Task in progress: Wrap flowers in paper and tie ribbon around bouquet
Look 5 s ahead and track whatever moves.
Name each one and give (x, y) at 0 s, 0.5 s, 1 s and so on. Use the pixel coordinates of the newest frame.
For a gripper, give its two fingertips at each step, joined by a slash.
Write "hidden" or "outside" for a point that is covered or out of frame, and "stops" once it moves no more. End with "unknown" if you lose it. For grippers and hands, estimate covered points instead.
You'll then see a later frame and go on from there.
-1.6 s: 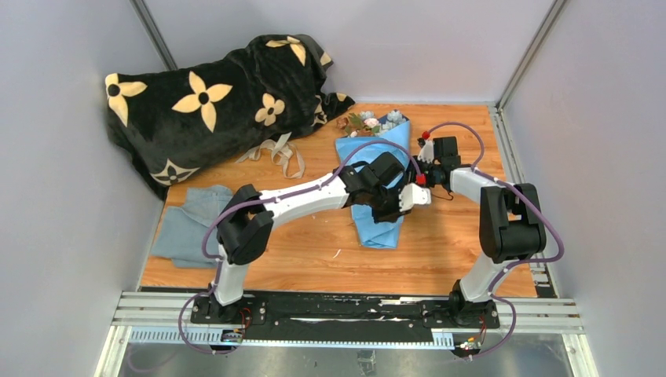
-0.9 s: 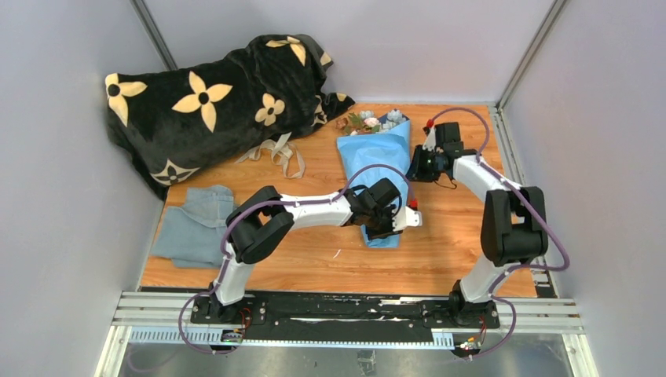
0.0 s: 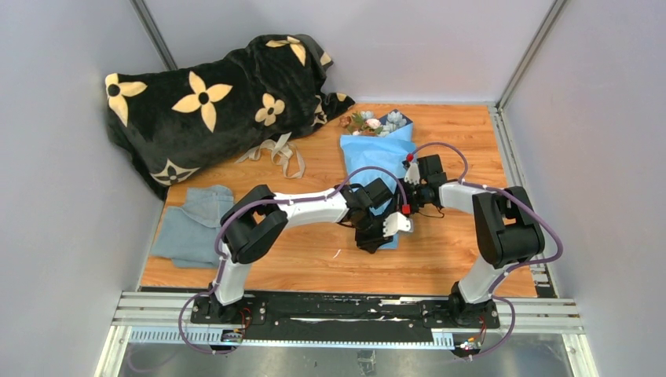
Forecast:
robot's left gripper: (374, 247)/(374, 253) (365, 188)/(367, 191) (345, 160)/(349, 161) (338, 166)/(342, 168) (358, 202)/(360, 204) (335, 183)/(337, 185) (369, 228)/(370, 231) (361, 244)/(362, 249) (296, 140)/(314, 150) (269, 152)/(289, 155) (270, 151)/(280, 153)

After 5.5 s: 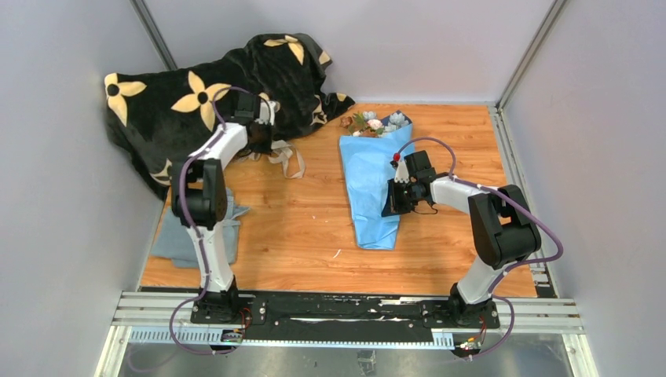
bouquet in blue paper: (376, 173) (376, 173) (376, 173) (375, 174) (375, 175) (375, 174) (376, 173) (371, 172) (362, 181) (348, 195) (327, 216)
cream ribbon: (278, 154) (268, 153) (284, 192) (295, 216) (295, 216) (294, 214) (292, 210) (296, 235) stops
robot's left gripper: (270, 151)/(270, 151) (201, 50)/(201, 50) (355, 227)/(355, 227) (366, 219)/(366, 219) (365, 218)/(365, 219) (365, 217)/(365, 218) (344, 197)/(344, 197) (396, 265)/(395, 267) (379, 225)/(368, 254) (272, 188)/(285, 205) (325, 207)/(328, 231)
robot's right gripper: (383, 214)/(383, 214) (383, 215)/(383, 215) (383, 214)/(383, 214) (386, 211)/(388, 211) (393, 194)/(410, 199) (387, 191)/(388, 192) (389, 185)/(389, 185) (384, 171)/(384, 171) (383, 174)/(383, 174) (363, 210)/(363, 210) (337, 228)/(337, 228)

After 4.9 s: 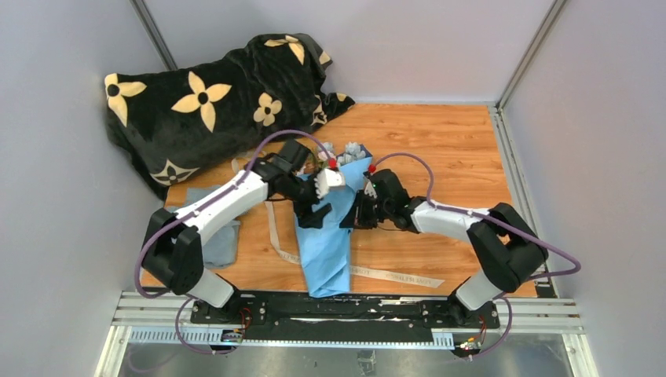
bouquet in blue paper: (328, 216) (323, 220) (322, 222) (322, 222) (322, 222) (323, 222) (340, 217) (347, 215) (353, 213) (358, 212) (359, 209)
cream ribbon: (301, 237) (301, 237) (301, 237) (301, 237) (301, 237) (328, 222) (357, 210) (348, 213) (336, 217) (324, 221) (323, 220)
robot's left gripper: (317, 202)/(322, 225) (323, 210)/(331, 230) (324, 211)/(332, 231) (324, 212)/(332, 232) (324, 212)/(332, 232) (324, 212)/(333, 232) (342, 209)/(349, 230) (366, 207)/(372, 228) (364, 204)/(373, 224) (363, 201)/(374, 218) (302, 156)/(322, 169)
robot's right gripper: (340, 226)/(340, 226) (338, 239)/(345, 241) (369, 233)/(380, 229) (385, 278)/(380, 258) (379, 272)/(379, 270) (411, 216)/(411, 216) (487, 156)/(487, 156) (455, 145)/(455, 145) (387, 199)/(387, 199) (377, 226)/(377, 226) (377, 226)/(377, 226)

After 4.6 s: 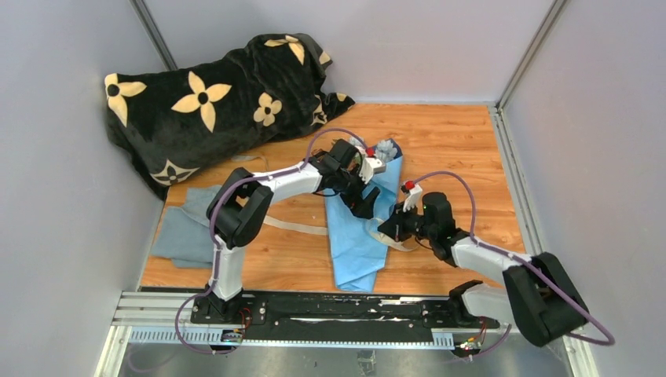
cream ribbon: (323, 222) (323, 220) (323, 218) (345, 210) (366, 212) (371, 224) stops
robot's left gripper: (361, 199)/(372, 216) (287, 153)/(308, 164) (271, 166)/(284, 169) (326, 170)/(326, 170) (389, 205)/(389, 205) (381, 200)/(375, 223) (353, 181)/(359, 201) (364, 194)/(366, 199) (364, 190)/(366, 201) (378, 192)/(372, 212) (375, 203)/(375, 204)
robot's right gripper: (378, 227)/(378, 227) (377, 225)/(377, 225) (381, 225)/(381, 225) (383, 226)/(383, 226) (376, 205)/(376, 205) (372, 203)/(372, 203) (369, 201)/(369, 201) (369, 203)/(369, 203) (371, 205)/(371, 205) stops

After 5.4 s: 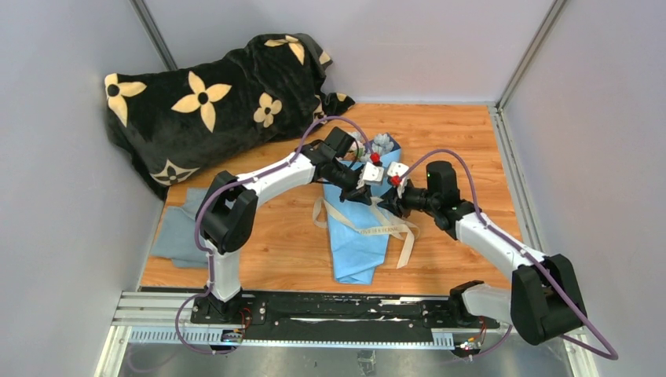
cream ribbon: (371, 226) (370, 226) (369, 225) (366, 223) (364, 221) (361, 219) (359, 217) (358, 217) (358, 215) (358, 215) (358, 210)
robot's left gripper: (372, 204)/(372, 204) (360, 209)/(360, 209) (361, 209)/(361, 209) (352, 215)/(352, 215) (350, 220)/(349, 221) (353, 208)/(353, 209) (332, 183)/(333, 189) (335, 198)/(330, 219) (362, 209)/(355, 234) (357, 221)/(357, 222) (365, 205)/(365, 205)
robot's right gripper: (377, 204)/(380, 198) (401, 223)/(413, 222) (406, 254)/(409, 255) (403, 222)/(403, 222) (373, 184)/(373, 184) (366, 208)/(366, 208) (371, 218)/(373, 217) (365, 203)/(365, 203) (369, 186)/(369, 186) (371, 188)/(371, 188) (371, 207)/(371, 207)

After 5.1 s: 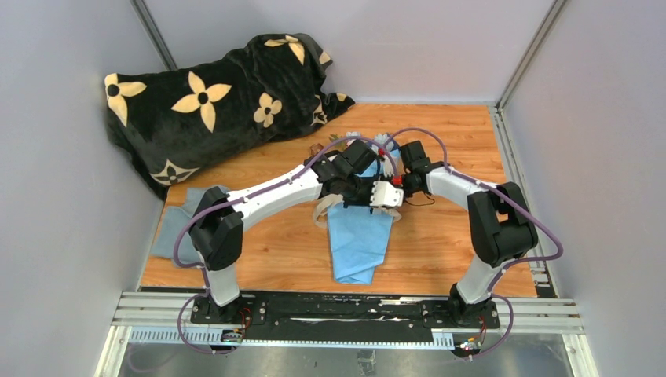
robot's left gripper: (367, 202)/(367, 202) (365, 201)/(365, 201) (364, 201)/(364, 201) (364, 203)/(364, 203) (364, 198)/(364, 198) (364, 199)/(364, 199) (365, 199)/(365, 199) (364, 201)/(364, 201) (347, 184)/(349, 199) (317, 204)/(320, 215) (310, 192)/(310, 192)
robot's right gripper: (371, 211)/(371, 211) (379, 220)/(386, 218) (397, 200)/(408, 197) (414, 185)/(429, 182) (415, 183)/(426, 182) (389, 217)/(401, 216) (385, 205)/(397, 204) (395, 207)/(396, 207) (401, 208)/(401, 208) (397, 210)/(397, 210) (404, 212)/(404, 212)

